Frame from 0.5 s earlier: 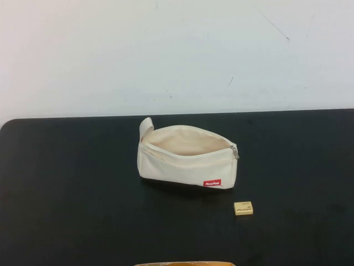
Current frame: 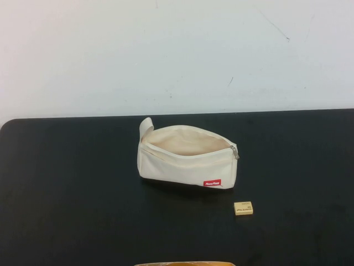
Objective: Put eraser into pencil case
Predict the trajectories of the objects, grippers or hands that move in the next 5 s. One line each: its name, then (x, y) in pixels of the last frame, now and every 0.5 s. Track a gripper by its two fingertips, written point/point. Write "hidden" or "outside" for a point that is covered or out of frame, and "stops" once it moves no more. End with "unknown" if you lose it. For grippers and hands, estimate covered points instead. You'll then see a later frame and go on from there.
small yellow eraser: (243, 208) (243, 208) (243, 208) (243, 208) (243, 208) (243, 208) (243, 208) (243, 208) (236, 185) (217, 128) hidden
black robot gripper: outside outside outside outside outside outside outside (246, 219)/(254, 205) (235, 194)/(242, 182) (217, 137)/(223, 123) (201, 112)/(210, 96)

